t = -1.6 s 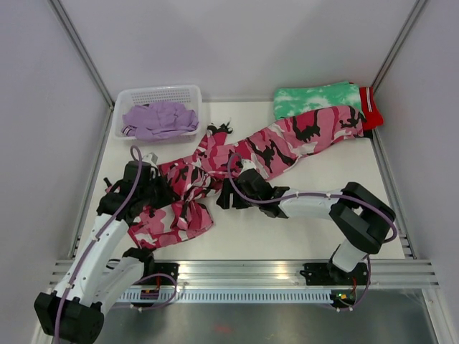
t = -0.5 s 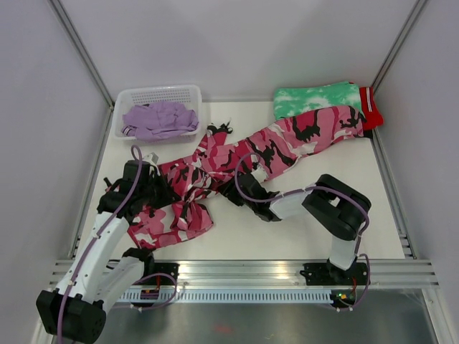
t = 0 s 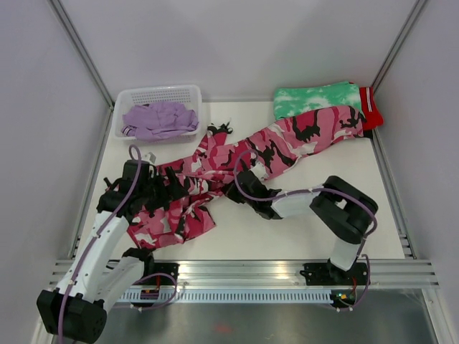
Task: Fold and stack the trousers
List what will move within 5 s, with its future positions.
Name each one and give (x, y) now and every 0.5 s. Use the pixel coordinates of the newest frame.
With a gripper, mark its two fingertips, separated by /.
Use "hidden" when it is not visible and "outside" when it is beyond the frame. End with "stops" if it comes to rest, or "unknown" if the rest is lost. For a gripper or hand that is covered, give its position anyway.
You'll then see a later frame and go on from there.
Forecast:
pink camouflage trousers: (235, 171) (235, 177) (235, 182) (234, 183) (225, 178) (225, 181) (224, 183) (223, 183) (223, 183) (225, 183) (231, 186)
robot's left gripper: (167, 202)/(187, 192) (128, 199)/(142, 179) (128, 221)/(139, 200) (135, 210)/(135, 210) (107, 173)/(107, 173) (106, 180)/(123, 163) (148, 176)/(170, 165) (176, 199)/(196, 192) (207, 211)/(207, 211) stops
robot's right gripper: (222, 189)/(222, 189) (252, 186)/(252, 186) (274, 193)/(274, 193) (277, 193)/(277, 193) (277, 170)/(277, 170) (251, 192)/(276, 188) (252, 176)/(274, 167) (248, 193)/(261, 183) (260, 186)/(260, 186) (304, 193)/(304, 193) (308, 181)/(333, 192)

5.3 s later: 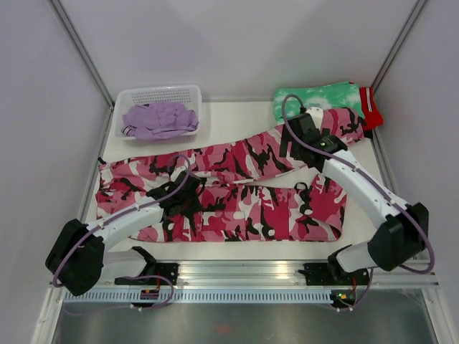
robot's left gripper: (200, 208)/(200, 208) (199, 210)/(199, 210) (199, 212)/(199, 212) (199, 212)/(199, 212) (199, 212)/(199, 212) (196, 208)/(205, 206) (144, 193)/(159, 175) (124, 230)/(130, 209) (128, 224)/(128, 224) (97, 230)/(97, 230) (100, 197)/(111, 174)
robot's right gripper: (287, 151)/(313, 153) (297, 195)/(319, 199) (297, 199)/(317, 204) (312, 204)/(312, 204) (375, 187)/(376, 188) (357, 167)/(379, 184) (295, 173)/(318, 178) (278, 176)/(300, 179) (283, 175)/(305, 179) (294, 170)/(317, 178) (314, 148)/(335, 159)

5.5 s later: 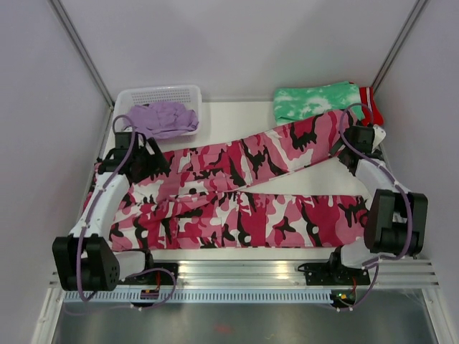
pink camouflage trousers: (232, 192) (232, 192) (232, 193) (230, 196) (226, 200) stops
robot's left gripper: (148, 174)/(167, 163) (150, 181)/(169, 171) (148, 184)/(168, 173) (147, 177)/(167, 166) (135, 179)/(153, 165) (181, 167)/(194, 163) (253, 166)/(253, 166) (255, 178)/(255, 178) (242, 195)/(242, 195) (216, 163)/(232, 162) (156, 199)/(172, 185)
robot's right gripper: (337, 152)/(356, 165) (347, 137)/(361, 150) (352, 142)/(354, 144) (363, 146)/(363, 146) (346, 181)/(356, 190) (336, 143)/(353, 152) (333, 169)/(333, 169) (338, 162)/(338, 162) (344, 159)/(344, 159) (332, 126)/(349, 134) (302, 195)/(319, 204)

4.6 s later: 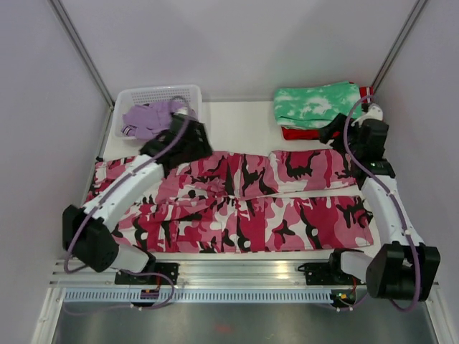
pink camouflage trousers: (225, 202) (225, 202) (227, 201) (229, 200) (231, 199) (232, 199) (234, 199) (237, 200) stops
robot's left gripper: (196, 156)/(212, 151) (160, 200)/(173, 189) (177, 206)/(186, 200) (174, 204)/(186, 196) (160, 201)/(178, 189) (189, 216)/(189, 216) (209, 223)/(209, 223) (222, 226)/(223, 227) (158, 182)/(173, 169) (133, 213)/(139, 202) (122, 198)/(127, 189)
robot's right gripper: (319, 131)/(336, 138) (303, 197)/(319, 207) (315, 190)/(331, 205) (338, 181)/(350, 199) (338, 178)/(354, 193) (329, 165)/(329, 165) (330, 171)/(330, 171) (342, 171)/(342, 171) (311, 139)/(314, 140) (302, 180)/(313, 184) (306, 181)/(324, 190)

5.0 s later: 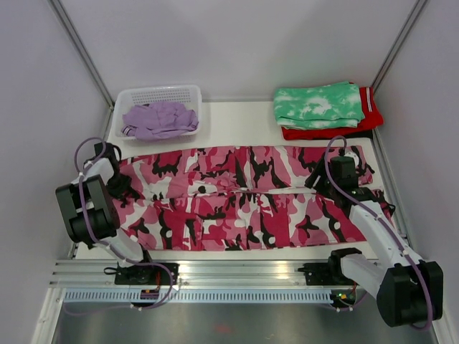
pink camouflage trousers: (239, 198) (239, 198) (239, 198) (239, 198) (239, 198) (239, 198) (239, 198) (239, 198) (239, 197) (238, 191) (237, 183)
robot's left gripper: (122, 200)/(127, 191) (97, 195)/(107, 170) (111, 246)/(114, 222) (114, 244)/(113, 222) (114, 235)/(114, 222) (117, 229)/(117, 229) (118, 227)/(118, 227) (118, 227)/(118, 227) (118, 227)/(118, 227) (115, 225)/(115, 225) (97, 205)/(97, 205)
robot's right gripper: (306, 181)/(324, 189) (316, 182)/(335, 197) (301, 174)/(321, 186) (298, 177)/(318, 189) (309, 176)/(326, 192) (341, 188)/(354, 210) (361, 219)/(365, 244) (368, 224)/(370, 248) (367, 228)/(369, 241) (368, 229)/(368, 229) (372, 189)/(372, 189)

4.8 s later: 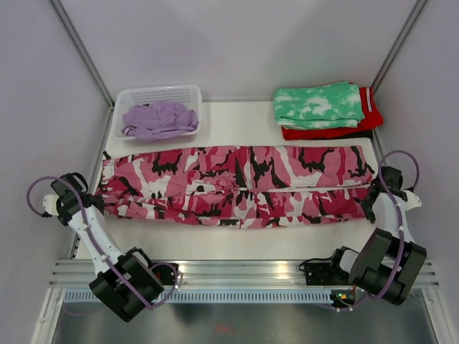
pink camouflage trousers: (238, 186) (235, 179) (233, 173) (232, 172) (232, 172) (232, 171) (232, 171) (232, 171) (233, 171) (235, 172) (237, 174)
robot's left gripper: (100, 209)/(100, 209) (92, 190)/(92, 190) (100, 161)/(100, 161) (104, 161)/(104, 161) (108, 162)/(108, 162) (92, 157)/(103, 137) (107, 175)/(124, 155) (124, 205)/(135, 186) (129, 196)/(131, 189) (127, 195)/(127, 195) (125, 198)/(125, 198)
robot's right gripper: (368, 216)/(368, 216) (376, 159)/(376, 159) (366, 153)/(366, 153) (358, 150)/(358, 150) (353, 150)/(353, 150) (347, 135)/(365, 146) (310, 141)/(329, 146) (316, 170)/(334, 182) (318, 175)/(333, 189) (332, 187)/(335, 190) (334, 181)/(341, 190)

